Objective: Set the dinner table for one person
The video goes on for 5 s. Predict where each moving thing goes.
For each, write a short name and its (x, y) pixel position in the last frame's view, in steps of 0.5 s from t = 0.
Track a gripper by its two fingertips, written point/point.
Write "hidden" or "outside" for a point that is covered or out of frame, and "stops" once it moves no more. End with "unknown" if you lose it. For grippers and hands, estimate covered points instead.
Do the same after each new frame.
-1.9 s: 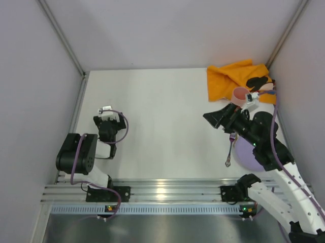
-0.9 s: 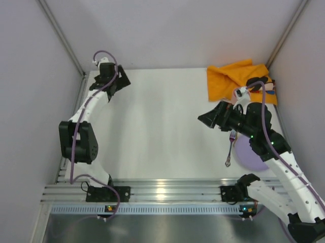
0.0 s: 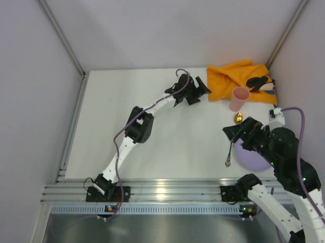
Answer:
orange Mickey Mouse placemat: (240, 83) (241, 83) (233, 83) (193, 88) (176, 89) (173, 90) (173, 90) (172, 89) (164, 95) (155, 107) (153, 110)
pink cup: (239, 99) (239, 99) (237, 101) (223, 114) (217, 119) stops
robot's left gripper: (200, 100)/(210, 92) (215, 101)/(224, 94) (214, 98)/(214, 98) (161, 93)/(161, 93) (122, 100)/(135, 92) (188, 115)/(201, 111) (191, 112)/(200, 110) (187, 114)/(187, 114) (162, 126)/(162, 126) (132, 141)/(138, 141) (123, 137)/(134, 135)
robot's right gripper: (225, 127)/(239, 133) (235, 130)/(252, 139) (241, 130)/(258, 140) (218, 122)/(235, 128) (204, 117)/(219, 121) (207, 118)/(223, 121) (215, 122)/(232, 125) (214, 123)/(231, 126) (204, 125)/(219, 126) (182, 106)/(195, 109) (174, 121)/(187, 124)

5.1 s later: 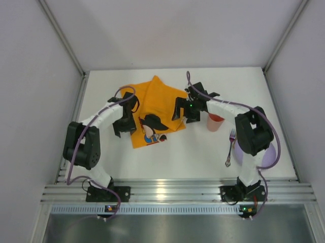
orange Mickey Mouse placemat: (153, 110) (153, 110) (153, 110) (153, 110) (153, 110) (154, 110) (160, 111) (162, 113) stops
pink cup: (216, 119) (216, 119) (216, 119) (216, 119) (216, 119) (216, 119) (220, 118) (223, 117) stops
robot's left gripper: (120, 137)/(130, 134) (124, 139)/(130, 137) (129, 137)/(137, 134) (127, 130)/(133, 128) (128, 137)/(136, 133) (135, 132)/(135, 132) (116, 133)/(116, 133) (105, 135)/(118, 128) (140, 112)/(154, 109) (177, 124)/(190, 124) (181, 130)/(194, 131)
robot's right gripper: (172, 120)/(186, 122) (173, 115)/(184, 116) (176, 115)/(184, 116) (176, 115)/(183, 116) (177, 116)/(183, 116) (182, 115)/(182, 115) (212, 87)/(212, 87) (210, 92)/(224, 96) (225, 91)/(242, 97) (231, 114)/(247, 120) (231, 112)/(246, 117)

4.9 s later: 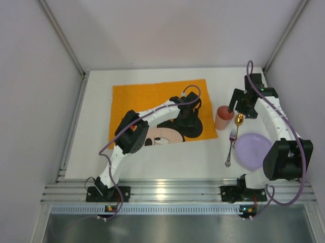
pink cup: (224, 117) (226, 119) (224, 113) (208, 87) (198, 91) stops
purple plate: (255, 151) (255, 151) (255, 151) (255, 151) (255, 151) (255, 151) (255, 151) (257, 150) (261, 135) (224, 88) (170, 113)
robot's left gripper: (181, 128)/(193, 129) (182, 136)/(194, 139) (182, 117)/(197, 119) (150, 122)/(167, 121) (135, 121)/(152, 118) (138, 122)/(155, 120) (141, 124)/(157, 122) (139, 128)/(155, 126) (139, 128)/(154, 126) (127, 118)/(144, 114) (100, 128)/(117, 119)
robot's right gripper: (231, 112)/(246, 117) (234, 118)/(240, 120) (238, 112)/(238, 112) (217, 88)/(217, 88) (202, 91)/(211, 93) (217, 94)/(234, 100) (237, 135)/(251, 142) (240, 137)/(246, 140) (250, 128)/(250, 128) (205, 71)/(205, 71) (150, 112)/(150, 112)

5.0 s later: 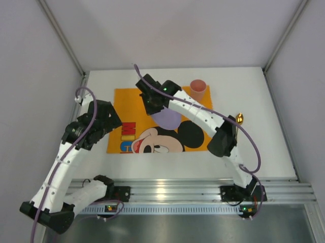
purple plate: (166, 114) (167, 121) stops
iridescent purple fork: hidden (231, 147) (231, 147) (231, 147) (231, 147) (231, 144) (231, 125) (228, 102) (223, 105) (213, 106) (150, 106)
gold spoon: (237, 130) (237, 130) hidden (237, 130) hidden hidden (248, 127) stops
robot's left gripper: (99, 129)/(116, 120) (96, 138)/(113, 129) (103, 133)/(120, 125) (126, 128)/(142, 123) (136, 127)/(152, 123) (136, 127)/(152, 123) (143, 120)/(160, 119) (183, 122)/(197, 125) (204, 119)/(215, 122) (213, 121)/(213, 121) (151, 123)/(151, 123)
robot's right gripper: (150, 113)/(150, 113) (150, 125)/(150, 124) (149, 124)/(164, 120) (220, 133)/(233, 137) (224, 149)/(233, 152) (228, 149)/(233, 151) (231, 145)/(232, 146) (227, 103)/(227, 104) (220, 109)/(220, 109) (214, 104)/(221, 110) (208, 94)/(221, 105)

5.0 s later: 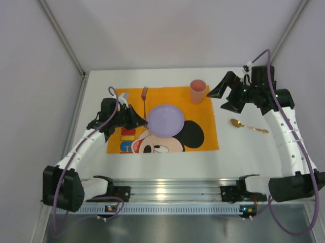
iridescent purple fork: (145, 106) (135, 117) (134, 122) stops
gold spoon: (248, 127) (248, 127) (248, 127) (248, 127) (248, 127) (247, 121) (245, 114) (245, 113) (245, 113) (245, 113) (233, 114)
robot's left gripper: (148, 123)/(148, 123) (137, 131)/(137, 131) (131, 132)/(133, 130) (118, 133)/(120, 131) (120, 133)/(122, 132) (123, 133)/(124, 132) (126, 134)/(127, 133) (127, 134)/(128, 133) (127, 133)/(127, 132) (124, 137)/(125, 137) (124, 139)/(125, 138)
robot's right gripper: (208, 95)/(221, 106) (207, 100)/(220, 110) (208, 104)/(222, 113) (220, 112)/(235, 122) (238, 121)/(252, 133) (228, 119)/(238, 131) (228, 94)/(238, 106) (237, 96)/(250, 104) (238, 114)/(247, 118) (245, 116)/(245, 116) (231, 108)/(231, 108)

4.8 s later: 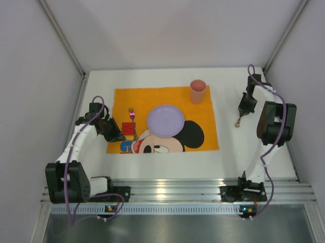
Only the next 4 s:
gold spoon: (243, 111) (212, 121) (196, 125) (193, 127) stops
robot's left gripper: (124, 139)/(125, 138) (124, 135)/(125, 134) (124, 136)/(125, 135) (123, 140)/(124, 140) (122, 140)/(123, 139) (120, 132)/(121, 132) (116, 130)/(118, 129) (114, 139)/(116, 138) (114, 141)/(116, 140)
robot's right gripper: (241, 115)/(241, 115) (210, 118)/(210, 118) (197, 131)/(197, 131) (190, 129)/(195, 130) (186, 119)/(199, 119) (206, 143)/(220, 140) (216, 153)/(230, 151) (218, 155)/(231, 153) (219, 156)/(232, 154)

